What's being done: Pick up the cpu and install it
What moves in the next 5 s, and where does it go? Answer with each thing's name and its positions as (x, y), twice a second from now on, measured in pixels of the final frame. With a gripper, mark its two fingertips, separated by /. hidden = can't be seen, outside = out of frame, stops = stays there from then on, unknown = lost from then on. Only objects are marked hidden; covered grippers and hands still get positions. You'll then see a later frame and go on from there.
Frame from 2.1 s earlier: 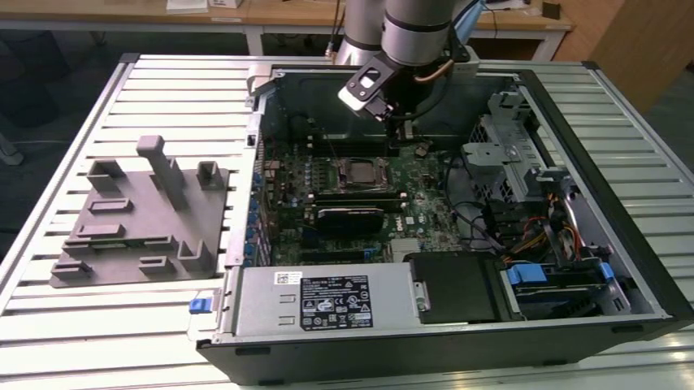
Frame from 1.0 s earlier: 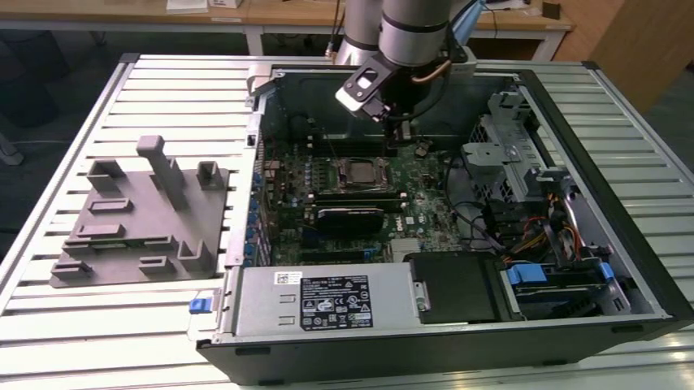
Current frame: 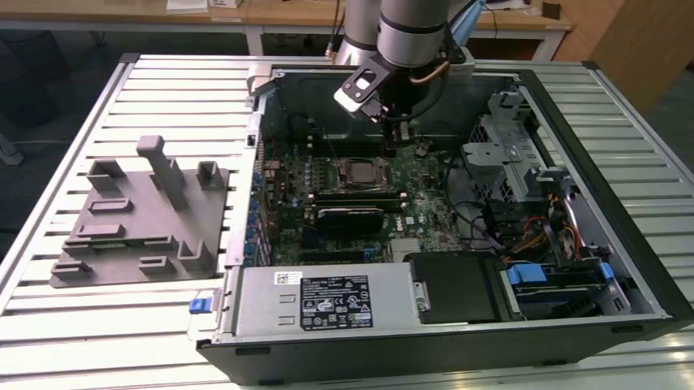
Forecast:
first metal CPU socket lever: (381, 163) (379, 163) (376, 165) (372, 167) (371, 168) (368, 171) (365, 176) (362, 180) stops
gripper: (387, 160)/(387, 160) (383, 160)/(383, 160) (377, 160)/(377, 160) (369, 162)/(369, 161) (366, 164)/(366, 164) (360, 168)/(360, 168) (352, 170)/(352, 170) (348, 172)/(348, 172) (347, 175)/(347, 175) stops

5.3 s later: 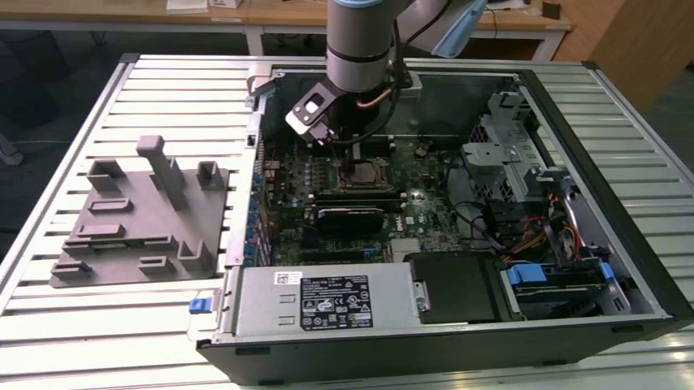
gripper: (347, 175)/(347, 175) (348, 174)/(348, 174) (352, 174)/(352, 174) (353, 174)/(353, 174) (355, 174)/(355, 174) (357, 174)/(357, 173) (357, 174)/(357, 173) (358, 170)/(358, 170) (359, 161)/(359, 161) (360, 152)/(360, 152) (360, 149)/(360, 149)

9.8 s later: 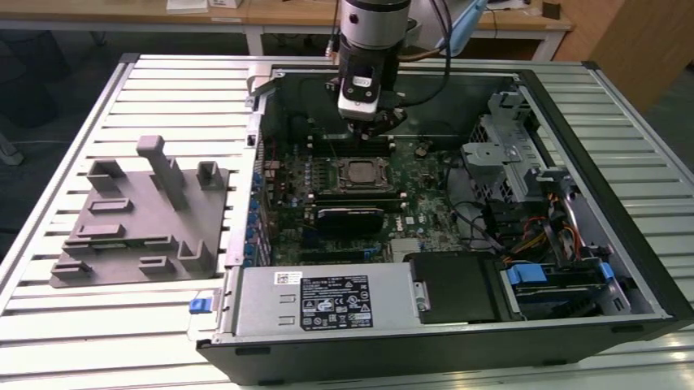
gripper: (359, 151)/(358, 151) (359, 151)/(359, 151) (359, 152)/(359, 151) (359, 152)/(358, 152) (359, 152)/(358, 152) (359, 152)/(358, 152) (349, 153)/(348, 152) (342, 153)/(342, 153) (342, 154)/(341, 154) (338, 155)/(338, 155) (325, 156)/(325, 156)

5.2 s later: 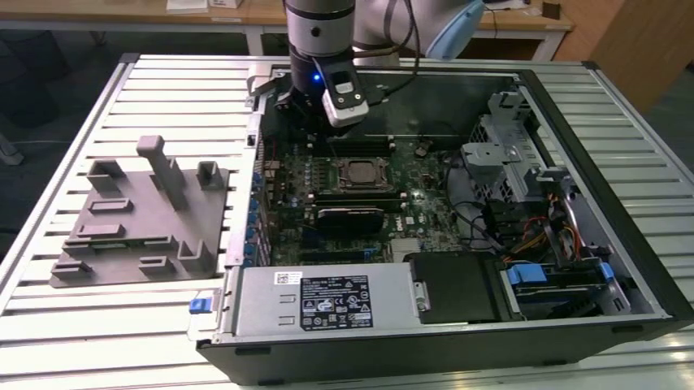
second metal CPU socket lever: (331, 145) (331, 145) (331, 145) (331, 145) (331, 145) (331, 145) (332, 145) (340, 147) (348, 149) (355, 150) (357, 151)
gripper: (322, 156)/(322, 156) (321, 155)/(321, 155) (320, 151)/(320, 151) (318, 148)/(318, 148) (318, 146)/(317, 146) (317, 142)/(317, 142) (318, 141)/(317, 141) (322, 141)/(322, 141) (332, 141)/(332, 141) (339, 141)/(338, 141) (339, 140)/(339, 140)

